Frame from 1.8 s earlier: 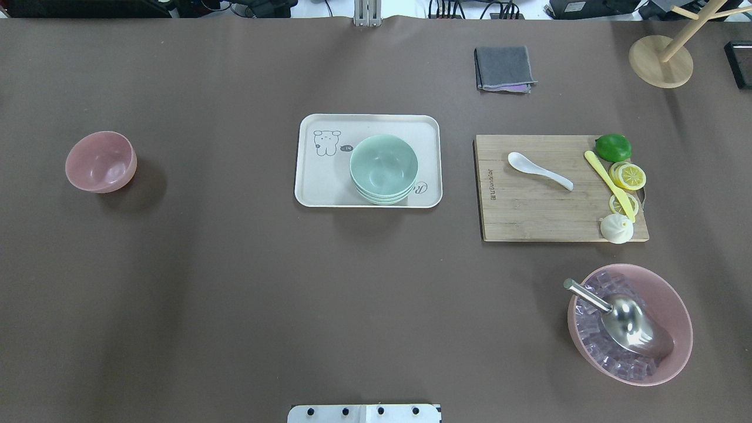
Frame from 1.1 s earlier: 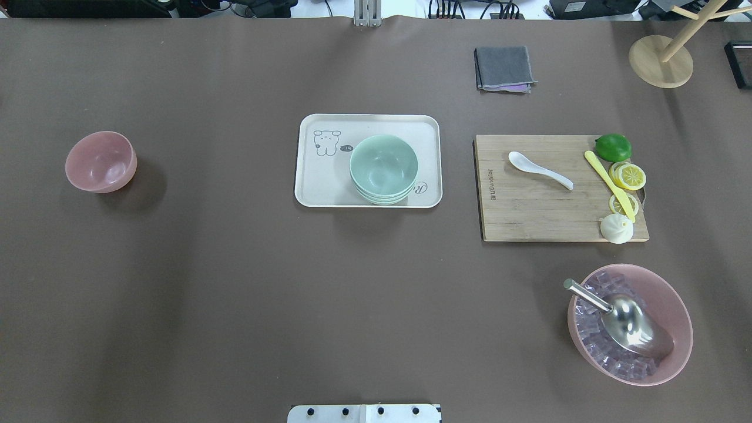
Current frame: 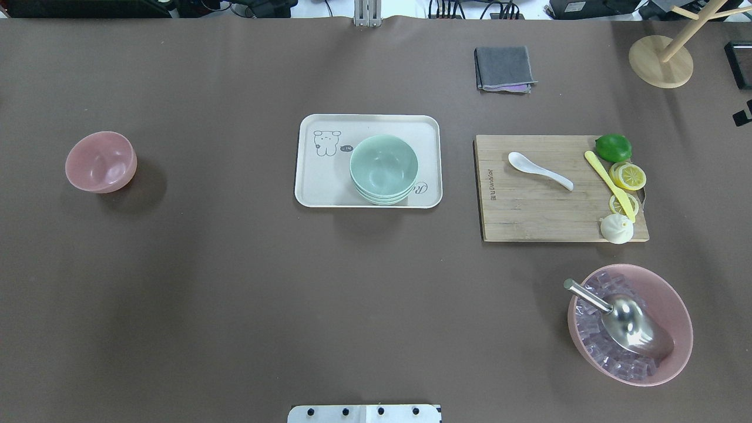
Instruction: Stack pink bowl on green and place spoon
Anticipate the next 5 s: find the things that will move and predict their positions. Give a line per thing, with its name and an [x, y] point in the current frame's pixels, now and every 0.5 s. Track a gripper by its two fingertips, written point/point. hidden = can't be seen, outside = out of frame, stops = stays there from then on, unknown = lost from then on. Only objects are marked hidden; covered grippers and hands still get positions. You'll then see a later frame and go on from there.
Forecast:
small pink bowl: [101, 162] [101, 162] [101, 162] [101, 162] [101, 162] [101, 162] [104, 161] [130, 137] [174, 106] [288, 96] [364, 121]
robot's left gripper: outside outside outside outside/[36, 129] [45, 138]/[78, 144] [71, 150]/[80, 152] [75, 154]/[81, 155] [85, 148]/[86, 149] [142, 108]/[144, 107] [256, 104]/[257, 104] [334, 136]/[335, 135]
robot's right gripper: [736, 121]/outside [706, 127]/[748, 116] [694, 130]/[735, 118] [670, 132]/[713, 121] stops

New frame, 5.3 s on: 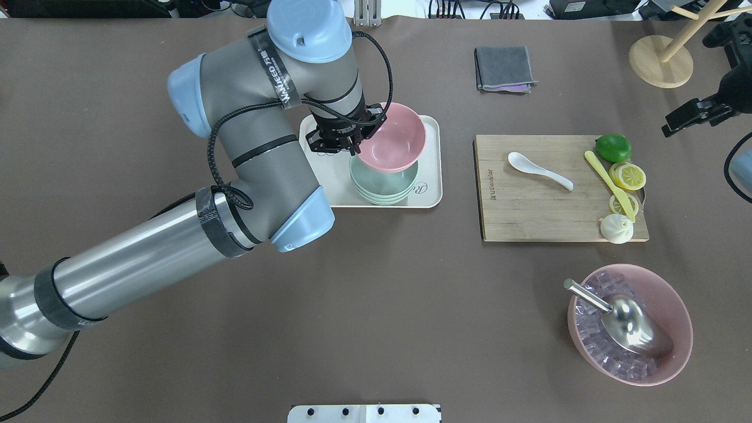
small pink bowl: [390, 137] [388, 150] [386, 155] [384, 157] stops
robot's left gripper: [352, 149]/[354, 148] [352, 161]/[353, 160] [354, 165]/[355, 165] [352, 168]/[353, 167] [349, 169]/[351, 169] [344, 172]/[351, 170] [304, 165]/[341, 158] [175, 139]/[221, 136] outside/[30, 129] outside outside
robot's right gripper: [665, 131]/[708, 121] [665, 131]/[708, 121] [665, 131]/[708, 121] [665, 131]/[708, 121] [665, 131]/[708, 121] [665, 132]/[708, 121] [662, 132]/[705, 121] [633, 128]/[675, 120] [571, 138]/[612, 125] [543, 166]/[575, 141] [550, 181]/[570, 153]

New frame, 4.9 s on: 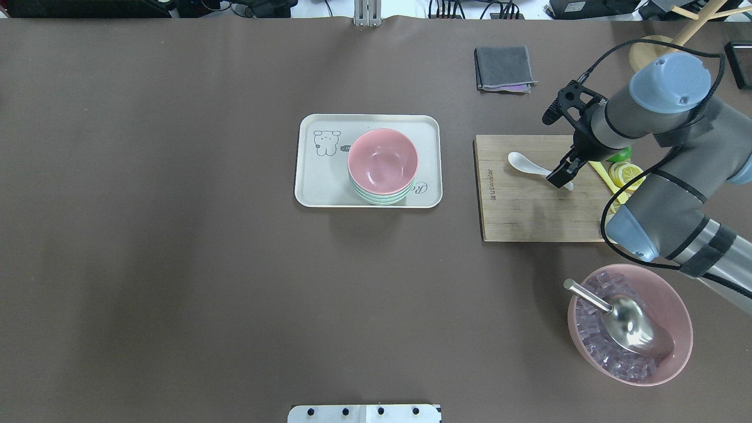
white soup spoon: [537, 169] [537, 169] [536, 170] [536, 171] [537, 170] [534, 156] [513, 137] [451, 156] [395, 173] [391, 175] [387, 177]
robot's right gripper: [549, 178]/[572, 150] [544, 191]/[561, 166] [547, 189]/[556, 175] [548, 189]/[557, 176] [550, 185]/[554, 179] [546, 174]/[550, 168] [519, 156]/[525, 152] [448, 160]/[456, 158] [393, 186]/[402, 184] [385, 190]/[394, 188] [372, 181]/[409, 175]

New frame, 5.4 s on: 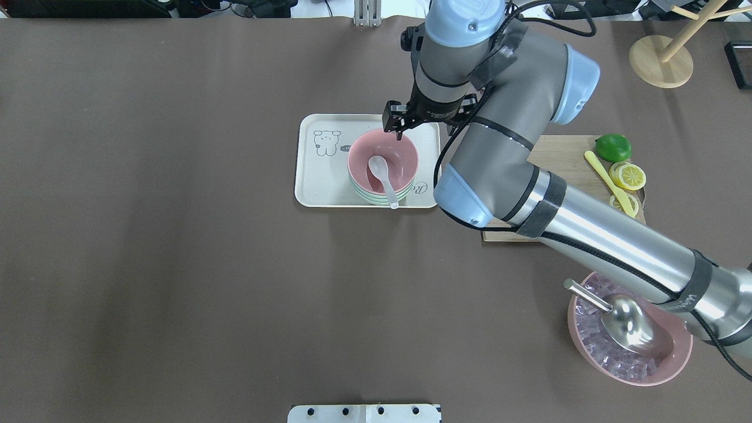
robot's right gripper: [401, 135]/[447, 131] [512, 83]/[559, 77] [676, 91]/[723, 85] outside outside outside stops

